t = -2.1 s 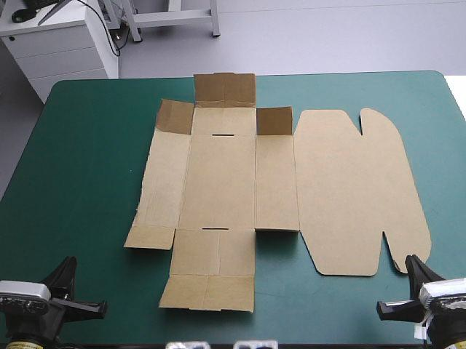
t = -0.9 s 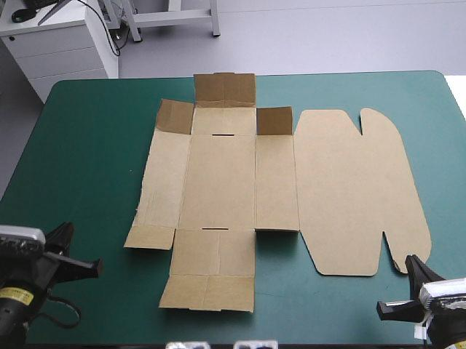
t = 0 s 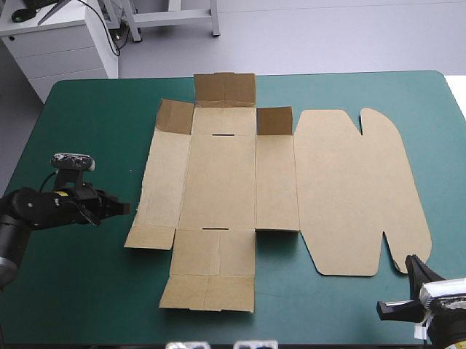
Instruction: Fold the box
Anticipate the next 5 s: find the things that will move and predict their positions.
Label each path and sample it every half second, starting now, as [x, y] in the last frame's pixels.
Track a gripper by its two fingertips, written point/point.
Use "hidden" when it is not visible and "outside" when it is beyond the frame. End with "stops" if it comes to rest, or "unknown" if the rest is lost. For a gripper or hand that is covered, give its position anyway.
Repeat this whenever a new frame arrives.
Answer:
brown cardboard box: [275, 193] [275, 193] [275, 193] [275, 193] [275, 193] [276, 193] [277, 193] [271, 197] [260, 206] [253, 222] [261, 223]
left gripper: [130, 204]/[130, 212] [126, 194]/[126, 200] [126, 188]/[126, 193] [138, 196]/[134, 203] [151, 196]/[135, 207] [159, 201]/[147, 209] [167, 206]/[159, 210] [168, 189]/[162, 189] [167, 164]/[161, 161] [181, 160]/[177, 153] [206, 135]/[205, 128]

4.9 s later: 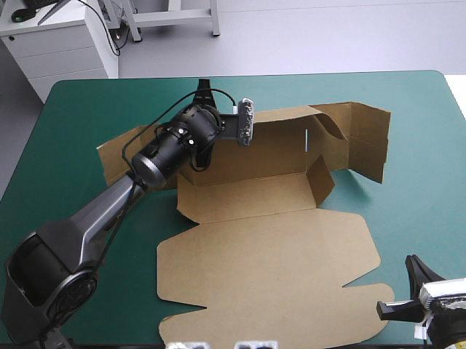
brown cardboard box: [259, 222] [267, 225] [263, 227] [269, 230] [270, 231] [269, 231] [268, 231] [267, 232] [266, 233] [262, 234] [258, 235]
left gripper: [204, 135]/[203, 127] [213, 136]/[213, 128] [207, 142]/[209, 133] [212, 149]/[216, 141] [214, 151]/[218, 142] stops
right gripper: [408, 256]/[414, 255] [408, 256]/[414, 255] [408, 256]/[414, 255] [408, 256]/[414, 255] [409, 250]/[415, 249] [403, 196]/[408, 193] [377, 137]/[380, 132] [353, 121]/[354, 115] [357, 140]/[358, 135] [351, 163]/[352, 158] [345, 194]/[346, 189]

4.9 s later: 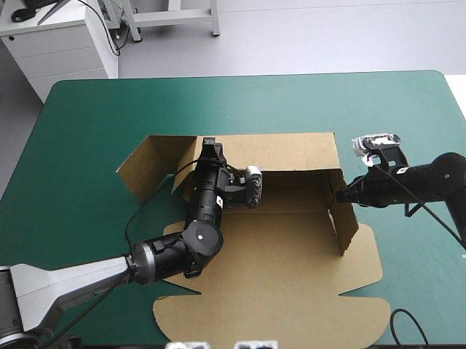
brown cardboard box: [258, 235] [257, 235] [257, 235] [257, 235] [257, 235] [257, 235] [254, 236] [247, 238] [243, 239] [245, 233] [245, 226]
left gripper: [216, 153]/[219, 144] [216, 153]/[219, 144] [216, 153]/[219, 144] [216, 153]/[219, 144] [216, 153]/[219, 144] [216, 153]/[219, 144] [216, 152]/[219, 143] [216, 150]/[219, 140] [217, 148]/[219, 137] [227, 149]/[229, 135] [242, 156]/[245, 144]
right gripper: [346, 194]/[347, 188] [337, 196]/[337, 190] [335, 204]/[334, 198] [335, 193]/[335, 188] [327, 193]/[327, 186] [319, 192]/[319, 185] [312, 189]/[314, 183] [309, 184]/[316, 180] [307, 180]/[318, 177] [307, 172]/[317, 170] [303, 161]/[313, 158]

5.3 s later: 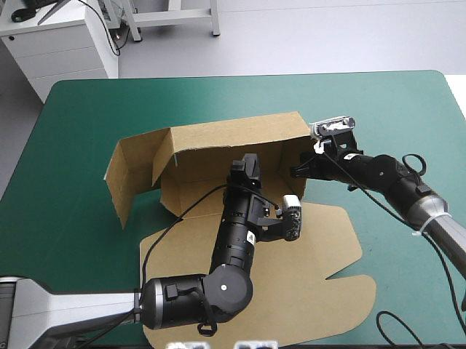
brown cardboard box: [243, 224] [244, 224] [244, 224] [245, 225] [252, 230] [258, 242] [262, 243] [266, 235] [266, 231] stops
left gripper: [248, 161]/[252, 154] [189, 151]/[194, 152] [133, 171]/[138, 175] [93, 185]/[96, 190] [88, 182]/[90, 189] [91, 179]/[93, 186] [95, 178]/[97, 185] [100, 177]/[101, 183] [106, 177]/[107, 184] [116, 180]/[116, 188] [116, 180]/[116, 188]
right gripper: [301, 158]/[311, 155] [304, 159]/[314, 156] [306, 160]/[316, 157] [308, 162]/[318, 160] [309, 167]/[320, 164] [322, 179]/[332, 178] [323, 173]/[332, 172] [315, 154]/[324, 152] [309, 148]/[322, 144] [305, 152]/[331, 148] [307, 172]/[335, 169]

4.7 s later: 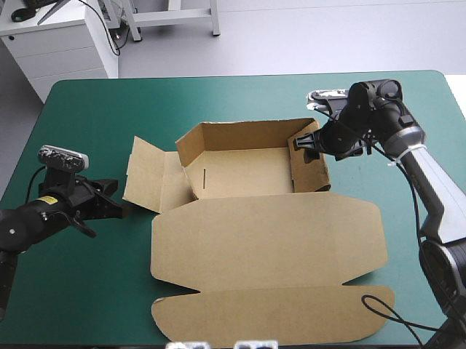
brown cardboard box: [263, 231] [263, 231] [267, 211] [271, 191] [282, 179] [253, 177] [243, 181] [260, 188] [271, 199] [271, 204] [275, 206]
left gripper: [116, 180]/[116, 188] [116, 180]/[116, 188] [115, 178]/[115, 184] [113, 175]/[114, 181] [91, 173]/[92, 177] [109, 176]/[110, 182] [113, 166]/[114, 172] [146, 151]/[147, 157] [171, 148]/[172, 153] [178, 150]/[179, 155] [182, 149]/[183, 155]
right gripper: [307, 161]/[338, 159] [308, 182]/[331, 180] [324, 160]/[340, 158] [340, 138]/[349, 136] [358, 128]/[368, 126] [353, 126]/[363, 124] [346, 128]/[356, 125] [341, 131]/[350, 129] [331, 137]/[340, 135] [321, 141]/[330, 138] [323, 143]/[333, 141]

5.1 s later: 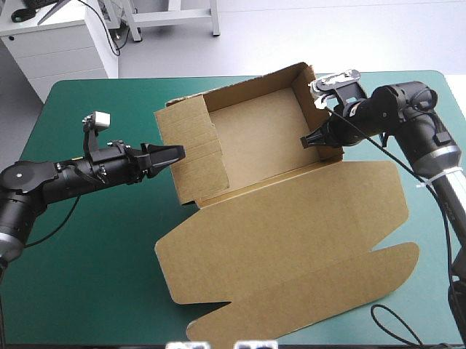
brown cardboard box: [277, 207] [276, 207] [275, 208] [274, 208] [271, 210] [274, 212] [276, 211] [276, 210] [270, 222] [265, 232] [262, 233]
left gripper: [183, 149]/[184, 155] [181, 155]/[182, 161] [195, 160]/[195, 166] [203, 161]/[195, 167] [206, 167]/[189, 171] [205, 167]/[184, 173] [195, 167]/[179, 171] [186, 167]/[176, 170] [190, 172]/[181, 173] [192, 176]/[185, 176] [191, 177]/[184, 177]
right gripper: [325, 144]/[335, 142] [323, 143]/[333, 141] [316, 143]/[325, 140] [312, 143]/[322, 140] [305, 144]/[315, 141] [303, 145]/[313, 142] [304, 143]/[313, 140] [305, 143]/[315, 140] [307, 159]/[315, 157] [308, 172]/[315, 170] [306, 175]/[313, 174]

